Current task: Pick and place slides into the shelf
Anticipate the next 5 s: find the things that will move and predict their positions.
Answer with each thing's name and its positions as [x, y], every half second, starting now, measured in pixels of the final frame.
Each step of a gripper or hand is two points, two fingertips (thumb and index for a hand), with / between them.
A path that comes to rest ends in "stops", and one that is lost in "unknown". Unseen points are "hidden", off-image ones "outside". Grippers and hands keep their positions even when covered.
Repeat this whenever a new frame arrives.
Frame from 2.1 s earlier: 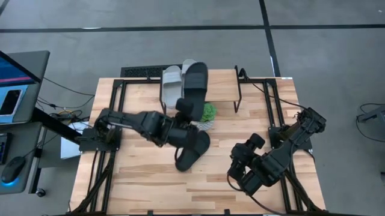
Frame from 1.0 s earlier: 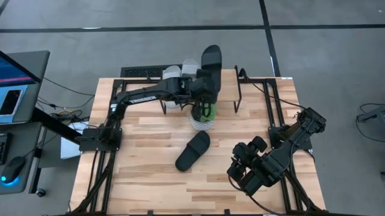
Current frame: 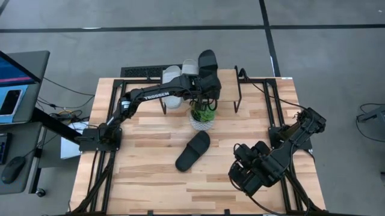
black slide sandal: [208, 72] [209, 75] [209, 77] [210, 80] [210, 82] stops
robot's left gripper: [209, 89]/[209, 90] [209, 91]/[209, 91] [208, 93]/[208, 93] [208, 98]/[208, 98] [208, 99]/[208, 100] [207, 98]/[206, 102] [206, 98]/[204, 105] [205, 100]/[204, 107] [206, 99]/[204, 106] [206, 101]/[203, 107] [205, 95]/[203, 102]
robot's right gripper: [236, 164]/[244, 155] [236, 169]/[245, 161] [234, 171]/[243, 163] stops

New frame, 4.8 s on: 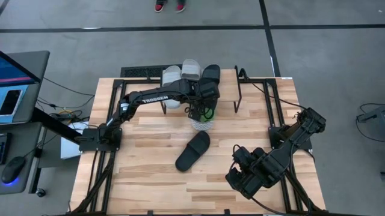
robot's left gripper: [206, 98]/[204, 105] [198, 83]/[196, 91] [163, 74]/[164, 84] [150, 107]/[149, 117] [151, 132]/[152, 141] [149, 147]/[149, 154] [143, 152]/[143, 160] [142, 154]/[142, 161] [141, 154]/[141, 161] [141, 153]/[141, 161] [141, 158]/[140, 166]
robot's right gripper: [233, 171]/[241, 163] [229, 165]/[238, 158] [226, 161]/[235, 153] [215, 164]/[223, 157] [211, 176]/[217, 168] [202, 178]/[208, 169] [198, 179]/[201, 175] [197, 170]/[197, 169] [189, 164]/[190, 163] [191, 159]/[191, 159] [192, 156]/[192, 156]

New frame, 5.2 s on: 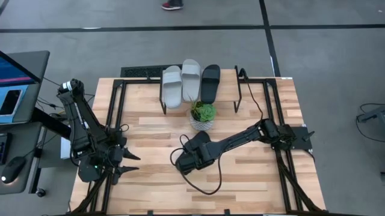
robot's right gripper: [193, 156]/[193, 156] [195, 155]/[195, 155] [196, 152]/[196, 152] [194, 152]/[194, 152] [193, 157]/[193, 157] [181, 161]/[181, 161] [186, 161]/[186, 161] [193, 163]/[195, 161] [191, 161]/[197, 154] [190, 152]/[196, 146] [192, 152]/[196, 147]

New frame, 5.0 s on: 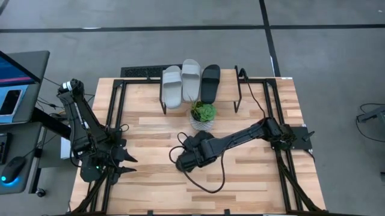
black slide sandal: [192, 151] [192, 151] [192, 151] [192, 151] [192, 151] [192, 151] [193, 151] [196, 156] [202, 166] [206, 171] [207, 143]
robot's left gripper: [138, 163]/[136, 170] [137, 163]/[136, 170] [137, 163]/[136, 171] [137, 163]/[136, 171] [137, 163]/[136, 171] [137, 163]/[136, 171] [137, 163]/[136, 171] [137, 163]/[136, 171] [137, 163]/[136, 170] [140, 159]/[139, 166] [141, 155]/[141, 162]
robot's right gripper: [192, 152]/[196, 147] [194, 154]/[199, 149] [194, 155]/[198, 149] [194, 155]/[198, 149] [195, 157]/[199, 151] [197, 152]/[201, 147] [198, 151]/[198, 151] [203, 154]/[203, 154] [212, 161]/[212, 161] [212, 164]/[212, 164] [212, 133]/[212, 133]

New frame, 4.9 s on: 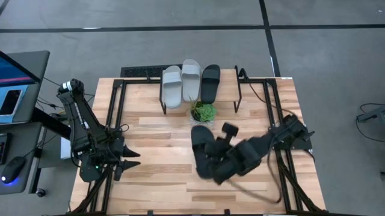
black slide sandal: [204, 152] [217, 109] [231, 87] [244, 64] [241, 63] [235, 66] [233, 71] [230, 74] stops
robot's left gripper: [140, 156]/[140, 163] [141, 149]/[142, 155] [143, 140]/[144, 146] [145, 132]/[147, 138] [146, 128]/[149, 133] stops
robot's right gripper: [210, 141]/[210, 141] [225, 100]/[225, 99] [249, 66]/[249, 66] [255, 53]/[255, 53] [250, 53]/[250, 53] [242, 58]/[242, 58] [240, 62]/[240, 62] [234, 67]/[234, 67] [232, 71]/[232, 71] [231, 73]/[231, 73] [233, 75]/[235, 71]

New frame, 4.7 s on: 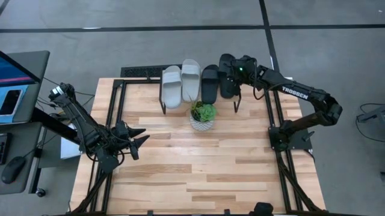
human hand: outside outside outside outside outside outside outside outside [61, 14]/[60, 20] [81, 6]/[78, 10] outside
robot's left gripper: [146, 130]/[149, 135] [146, 130]/[149, 135] [146, 130]/[149, 135] [146, 130]/[149, 136] [146, 130]/[149, 136] [142, 120]/[146, 126] [134, 101]/[141, 106] [120, 88]/[127, 91] [112, 84]/[119, 87] stops
robot's right gripper: [231, 75]/[232, 72] [233, 76]/[235, 71] [231, 79]/[235, 71] [230, 80]/[233, 71] [234, 81]/[239, 72] [236, 78]/[236, 78] [216, 69]/[216, 69] [205, 85]/[205, 85] [193, 98]/[193, 98] [186, 103]/[186, 103] [181, 100]/[181, 100]

